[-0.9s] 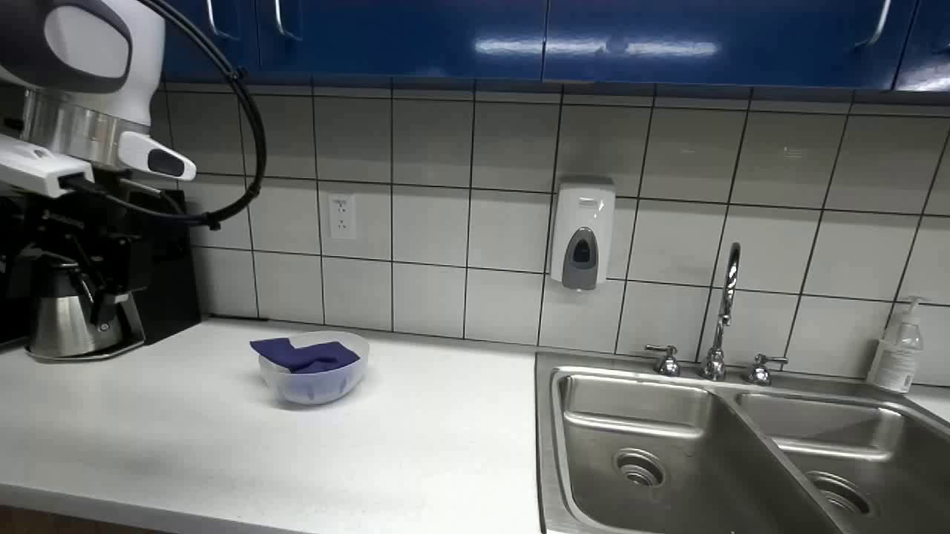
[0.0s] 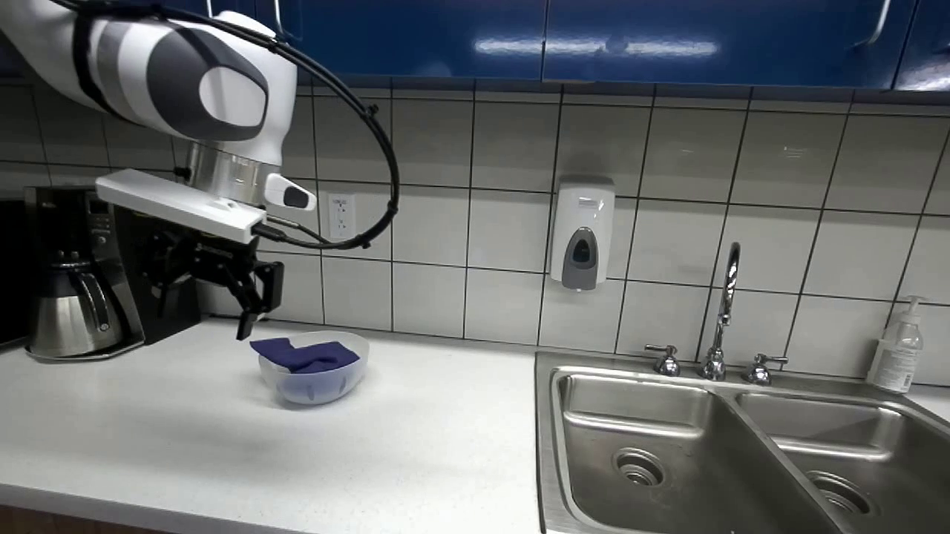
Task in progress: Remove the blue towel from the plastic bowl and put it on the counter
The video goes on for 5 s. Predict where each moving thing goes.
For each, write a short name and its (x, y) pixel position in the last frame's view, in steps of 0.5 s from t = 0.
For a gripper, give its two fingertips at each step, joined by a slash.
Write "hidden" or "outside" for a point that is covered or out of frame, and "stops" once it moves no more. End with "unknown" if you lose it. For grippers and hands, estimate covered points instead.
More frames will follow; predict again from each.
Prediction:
blue towel: (310, 363) (310, 363) (310, 363) (310, 363) (310, 364) (310, 364) (310, 365) (310, 365) (310, 364) (309, 359) (305, 335)
gripper: (241, 336)/(168, 318) (297, 344)/(236, 333) (328, 339)/(277, 331) (336, 347)/(292, 336) (337, 354)/(298, 341) (342, 364)/(308, 351) (339, 374)/(308, 362) (337, 377)/(311, 367) (328, 378)/(321, 375) (316, 356)/(313, 355) (309, 318)/(306, 318)

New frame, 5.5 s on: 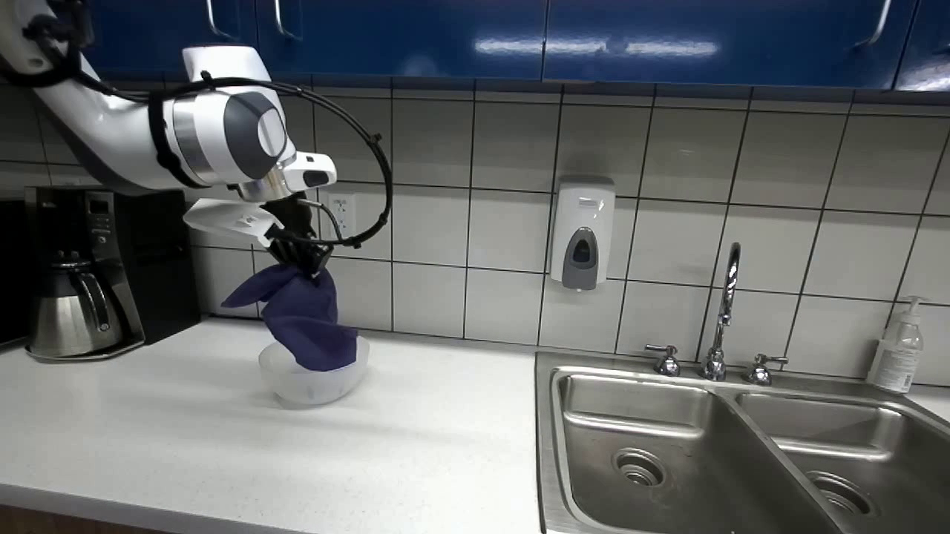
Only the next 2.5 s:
blue towel: (301, 313) (326, 317) (377, 353) (410, 412) (425, 446) (430, 458)
gripper: (314, 286)/(311, 286) (339, 259)/(336, 259) (391, 287)/(388, 286) (434, 351)/(430, 349) (457, 400)/(454, 398) (457, 422)/(438, 412)

